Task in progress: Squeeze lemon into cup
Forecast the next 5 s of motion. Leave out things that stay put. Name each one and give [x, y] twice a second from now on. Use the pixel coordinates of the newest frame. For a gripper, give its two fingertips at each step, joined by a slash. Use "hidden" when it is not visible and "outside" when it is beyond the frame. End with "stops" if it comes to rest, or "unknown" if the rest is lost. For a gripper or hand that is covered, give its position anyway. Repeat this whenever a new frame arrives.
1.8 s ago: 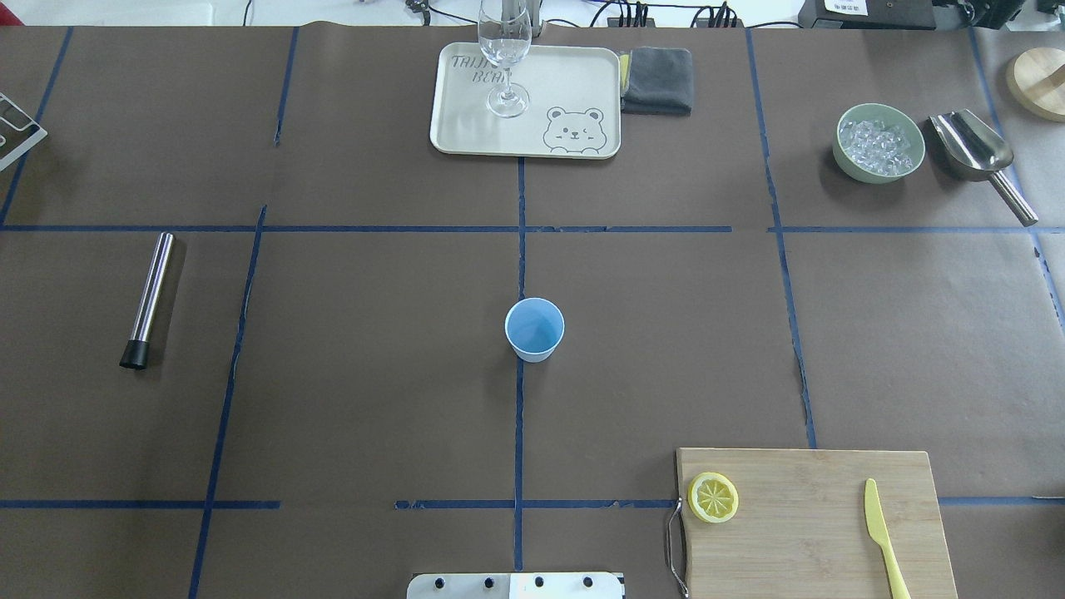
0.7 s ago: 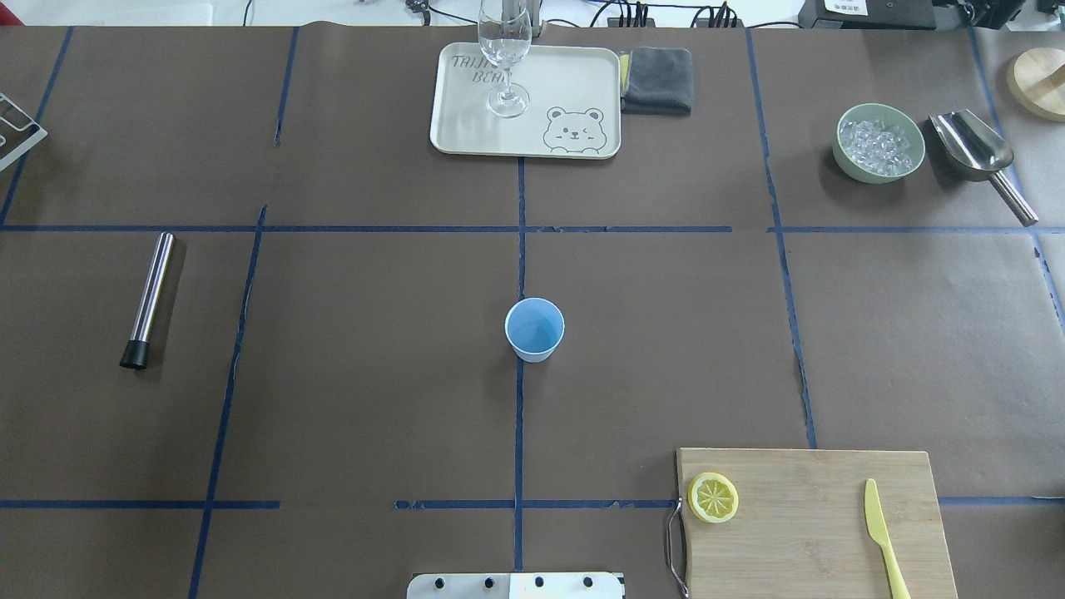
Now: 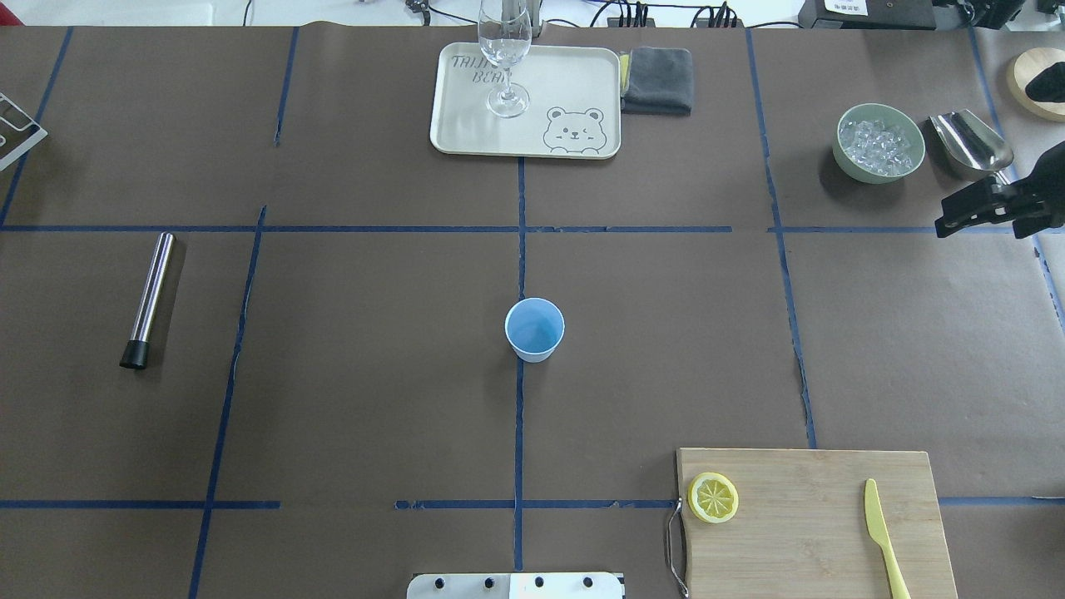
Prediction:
robot's left gripper: outside outside outside outside/[38, 182] outside/[47, 188] stops
robot's right gripper: [942, 230]/[1014, 230] [835, 289]/[908, 298] [756, 376]/[827, 388] [715, 443]/[785, 446] [691, 475]/[759, 475] [679, 482]/[746, 482] [679, 490]/[745, 489] [679, 495]/[745, 493] [679, 496]/[745, 494] [678, 496]/[744, 495] [683, 496]/[735, 495]

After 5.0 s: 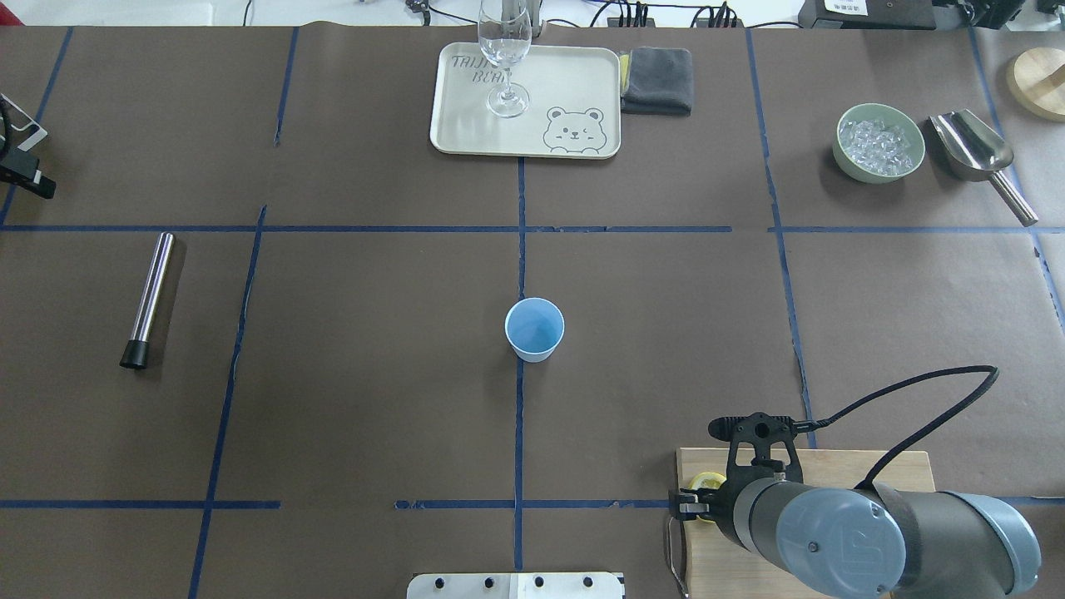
lemon slice: [712, 496] [711, 494] [713, 492] [717, 477] [716, 454] [671, 413] [591, 357] [529, 308] [532, 316] [536, 323] [533, 334]
robot's right gripper: [683, 496]/[735, 495] [686, 495]/[730, 494] [687, 492]/[731, 492] [688, 486]/[734, 486] [706, 450]/[740, 453] [661, 419]/[697, 423] [570, 339]/[605, 346] [514, 293]/[547, 301] [518, 307]/[551, 315] [514, 311]/[559, 321] [498, 303]/[567, 319]

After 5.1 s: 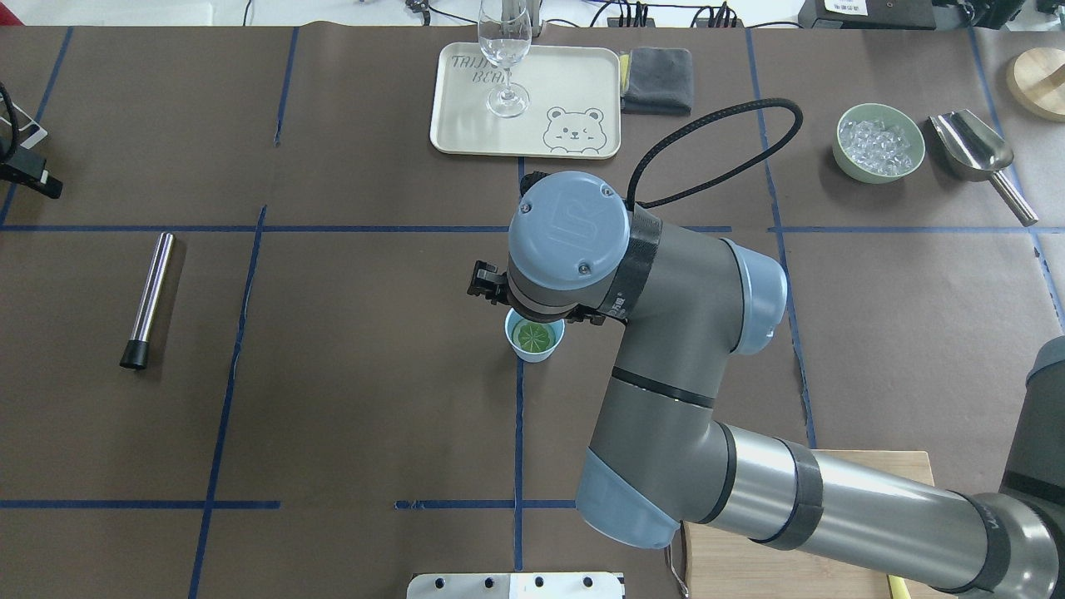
steel muddler with black tip: [148, 301] [148, 301] [148, 301] [148, 301] [148, 301] [148, 301] [148, 293] [147, 283] [147, 273] [163, 219] [185, 152]
robot's left gripper: outside/[56, 192] [81, 226]/[143, 223] [108, 267]/[170, 263] [121, 281]/[179, 283] [136, 288]/[193, 292] [122, 280]/[180, 283] [125, 280]/[181, 282] [139, 283]/[174, 284] [144, 264]/[162, 266] [153, 210]/[172, 214] [174, 134]/[195, 139]
robot's right gripper: [499, 299]/[569, 315] [564, 254]/[635, 267] [676, 175]/[750, 189] [761, 149]/[835, 159] [771, 140]/[845, 150] [769, 138]/[844, 148] [770, 138]/[844, 148] [770, 137]/[844, 148] [773, 133]/[848, 144] [785, 130]/[861, 142] [803, 136]/[879, 148]

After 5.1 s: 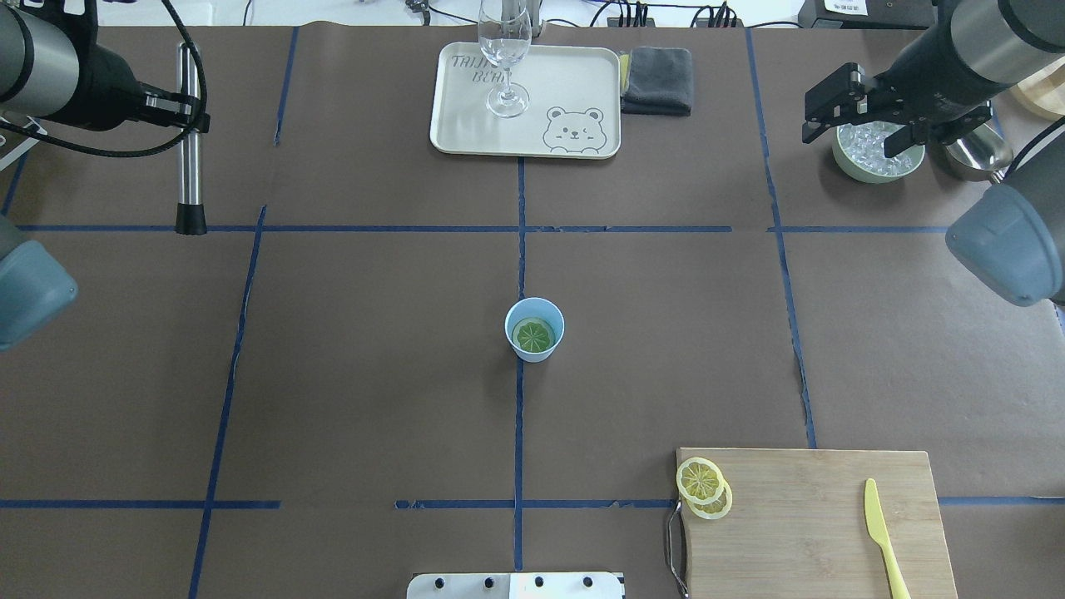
steel muddler with black tip: [190, 138] [265, 137] [362, 157] [415, 185] [454, 228] [482, 244] [507, 248] [521, 253] [526, 263] [529, 270] [532, 272]
robot's left gripper: [182, 122]/[204, 126] [253, 110]/[276, 117] [353, 139]/[377, 146] [409, 169]/[433, 174] [438, 215]/[463, 219] [467, 220]/[492, 224] [500, 226]/[524, 231] [513, 231]/[537, 236] [512, 238]/[535, 244] [517, 244]/[539, 249] [520, 246]/[543, 252]
robot's right gripper: [806, 138]/[881, 150] [828, 144]/[903, 158] [843, 154]/[919, 168] [857, 164]/[933, 179] [868, 167]/[944, 181] [873, 171]/[949, 186] [876, 174]/[952, 190] [879, 178]/[955, 193] stops

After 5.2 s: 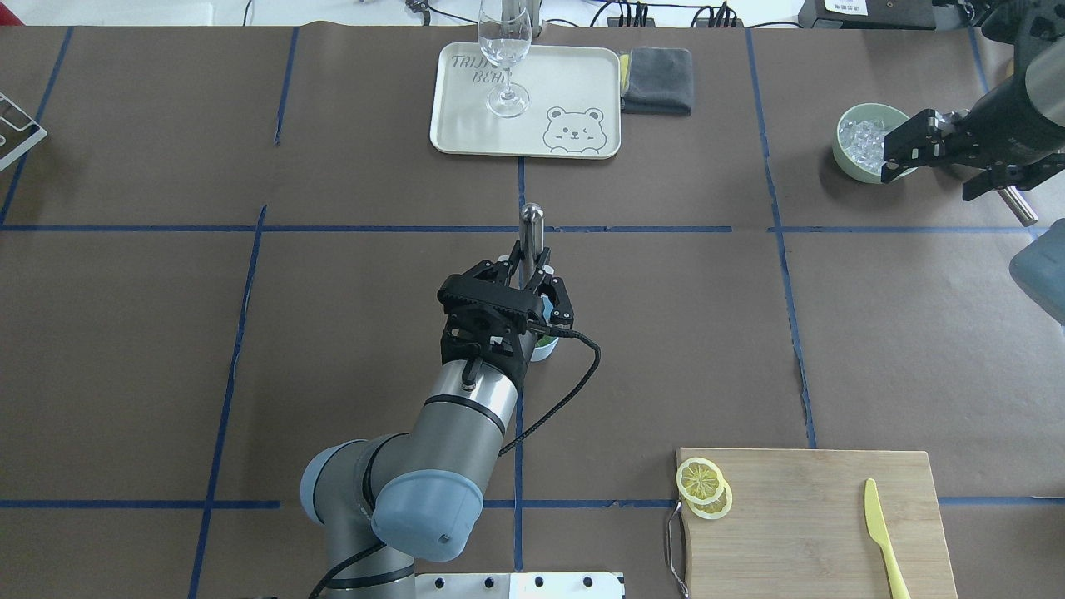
steel muddler with black tip: [532, 273] [536, 285] [535, 295] [536, 296] [539, 268] [498, 204] [405, 169] [276, 195] [147, 222] [98, 289] [91, 324]
robot's left gripper: [522, 246]/[544, 252] [528, 263]/[549, 268] [527, 273]/[549, 279] [527, 275]/[548, 281] [538, 247]/[560, 254] [498, 177]/[521, 186] [387, 135]/[408, 145] [223, 154]/[243, 162] [122, 195]/[145, 201] [79, 270]/[102, 276] [99, 315]/[120, 319]
robot's right gripper: [885, 178]/[961, 193] [886, 178]/[962, 194] [886, 179]/[962, 194] [886, 179]/[962, 194] [891, 183]/[967, 199] [902, 179]/[978, 195] [944, 176]/[1021, 187] [1036, 196]/outside outside outside outside

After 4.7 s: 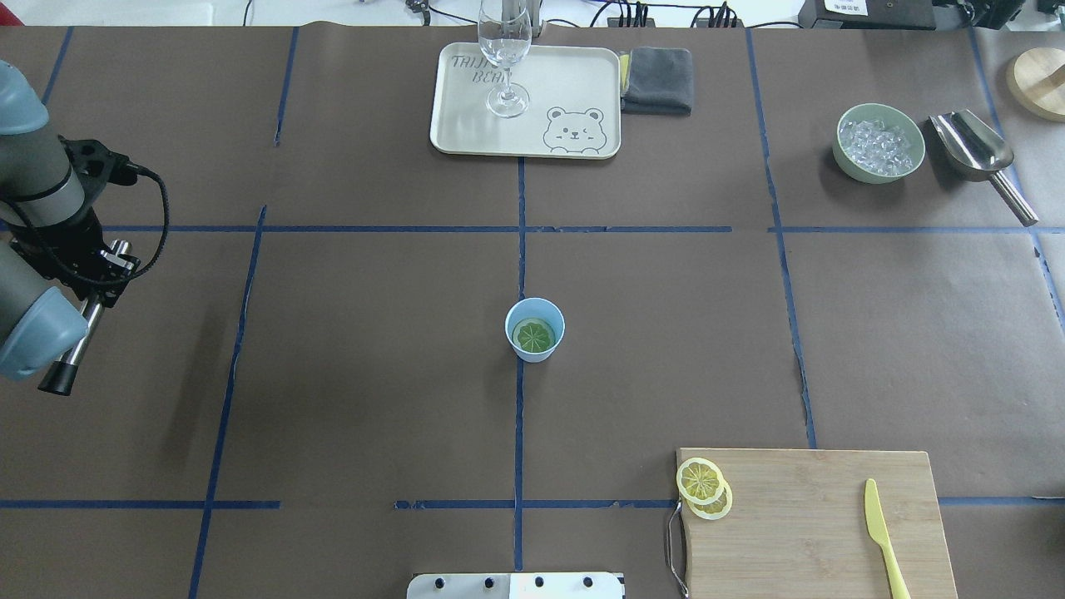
steel muddler with black tip: [88, 318] [93, 327] [97, 336] [102, 341] stops
robot's left gripper: [86, 292]/[108, 297] [99, 319]/[119, 323] [99, 321]/[118, 325] [95, 319]/[124, 324] [74, 291]/[138, 302] [22, 191]/[94, 199] outside outside outside outside outside

